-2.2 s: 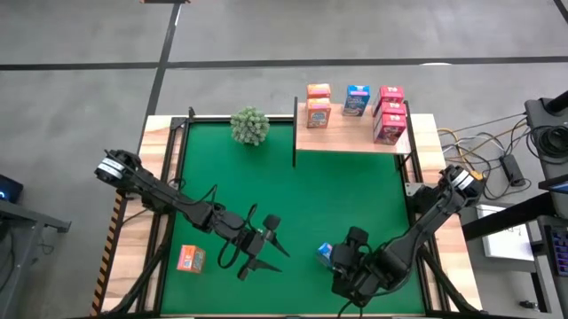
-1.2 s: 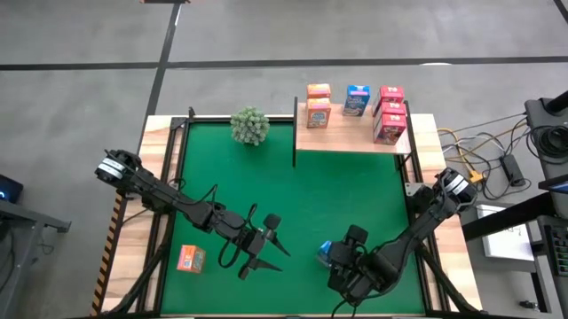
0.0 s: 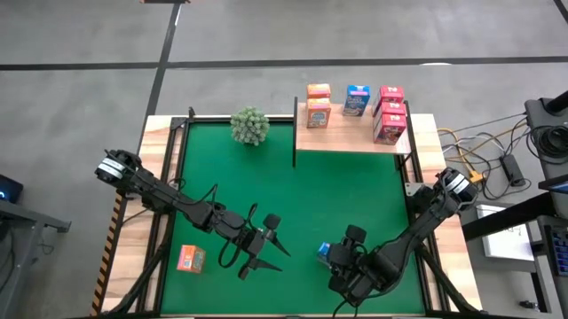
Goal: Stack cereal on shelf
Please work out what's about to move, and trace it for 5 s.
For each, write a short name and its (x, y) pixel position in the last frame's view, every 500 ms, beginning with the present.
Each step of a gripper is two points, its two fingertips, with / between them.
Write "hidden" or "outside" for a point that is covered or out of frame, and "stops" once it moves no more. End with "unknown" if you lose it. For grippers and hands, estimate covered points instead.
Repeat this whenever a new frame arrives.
blue cereal box: (326, 254) (327, 253) (329, 253) (331, 205) (339, 164) (346, 138) (346, 128) stops
robot's left gripper: (290, 259)/(282, 272) (290, 259)/(282, 272) (290, 259)/(282, 272) (290, 258)/(282, 271) (295, 239)/(289, 252) (296, 204)/(293, 217) (296, 191)/(293, 204) (295, 189)/(292, 202) (296, 188)/(293, 201) (293, 184)/(291, 196) (292, 184)/(290, 196)
robot's right gripper: (328, 258)/(332, 247) (328, 257)/(331, 249) (331, 254)/(333, 247) (335, 212)/(336, 204) (346, 154)/(348, 147) (350, 133)/(353, 126) (347, 128)/(350, 121) (346, 127)/(350, 118) stops

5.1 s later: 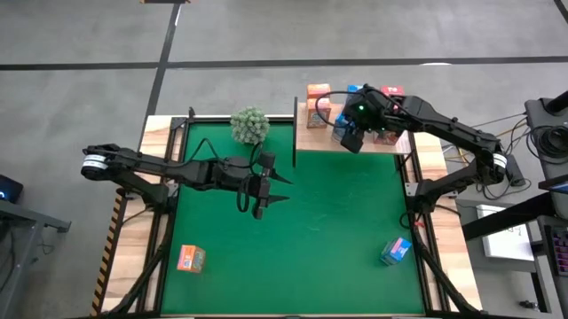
robot's left gripper: (292, 184)/(290, 197) (292, 184)/(289, 197) (291, 185)/(288, 198) (290, 185)/(288, 198) (291, 185)/(288, 198) (291, 185)/(288, 198) (291, 185)/(288, 198) (277, 183)/(274, 195) (266, 180)/(264, 193) (258, 175)/(257, 188) (252, 173)/(251, 186)
robot's right gripper: (345, 127)/(351, 116) (343, 126)/(352, 113) (335, 129)/(343, 116) (335, 162)/(338, 156) (339, 160)/(339, 160) (340, 155)/(340, 155) (336, 155)/(336, 155) (331, 147)/(331, 147) (336, 139)/(336, 139) stops

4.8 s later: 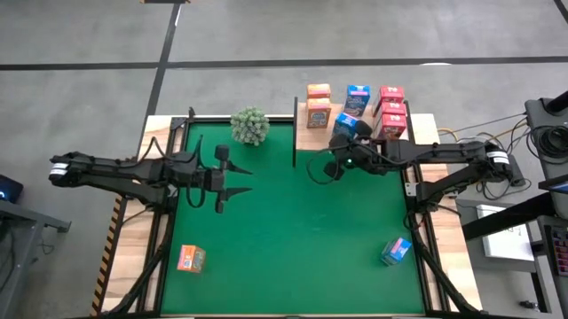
blue cereal box: (344, 128) (346, 125) (348, 122) (348, 122) (349, 121) (350, 118) (351, 116) stops
robot's right gripper: (333, 142)/(333, 142) (341, 127)/(341, 127) (337, 134)/(337, 134) (343, 137)/(343, 137) (343, 137)/(343, 137) (341, 134)/(341, 134) (346, 128)/(346, 128) (349, 126)/(349, 126) (351, 130)/(351, 130) (346, 126)/(346, 126) (354, 114)/(354, 114)

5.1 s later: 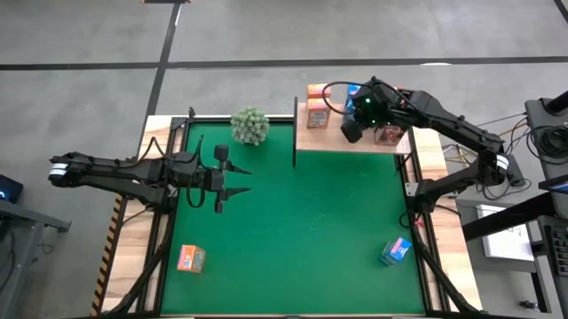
robot's left gripper: (252, 174)/(251, 187) (252, 174)/(251, 187) (252, 174)/(251, 187) (252, 174)/(251, 187) (252, 174)/(251, 187) (252, 174)/(251, 187) (252, 173)/(251, 187) (256, 167)/(259, 178) (227, 217)/(236, 224) (194, 253)/(207, 259) (180, 252)/(198, 258)
robot's right gripper: (354, 116)/(354, 116) (362, 115)/(362, 115) (361, 116)/(361, 116) (366, 118)/(366, 118) (356, 124)/(356, 124) (350, 115)/(350, 115) (347, 122)/(347, 122) (324, 164)/(324, 164) (323, 168)/(323, 168) (327, 169)/(327, 169) (328, 170)/(328, 170)

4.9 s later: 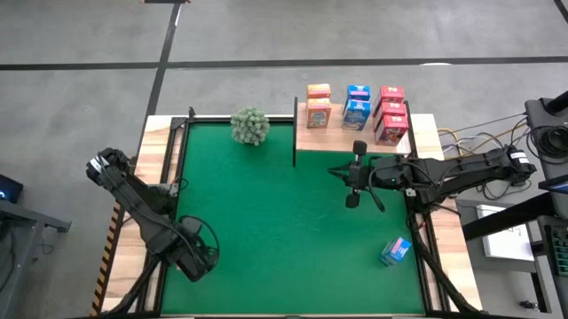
orange cereal box: (191, 259) (191, 259) (191, 259) (209, 261) (248, 261) (269, 251) (283, 227) (292, 180) (309, 148) (317, 138) (319, 139)
robot's left gripper: (181, 252)/(198, 259) (183, 255)/(199, 261) (188, 256)/(197, 260) (204, 254)/(211, 259) (235, 252)/(241, 259) (257, 246)/(260, 253) (270, 225)/(272, 235) (279, 177)/(281, 188) (304, 137)/(305, 148) (307, 131)/(309, 141) (309, 134)/(311, 144)
robot's right gripper: (328, 170)/(328, 170) (328, 170)/(328, 170) (329, 171)/(329, 171) (329, 171)/(329, 171) (330, 172)/(330, 172) (330, 172)/(330, 172) (330, 172)/(330, 172) (336, 171)/(336, 171) (341, 169)/(341, 169) stops

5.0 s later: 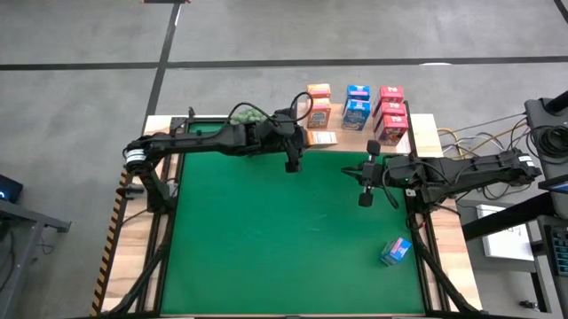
orange cereal box: (319, 139) (319, 138) (315, 133) (308, 132) (304, 129) (314, 132) (316, 134) stops
robot's left gripper: (309, 134)/(311, 144) (309, 134)/(311, 144) (305, 129)/(308, 139) (300, 127)/(303, 137) (303, 122)/(306, 133) (316, 126)/(318, 137) (318, 123)/(321, 134) (322, 120)/(323, 132) (319, 120)/(320, 133) (314, 153)/(313, 163) (299, 173)/(299, 183)

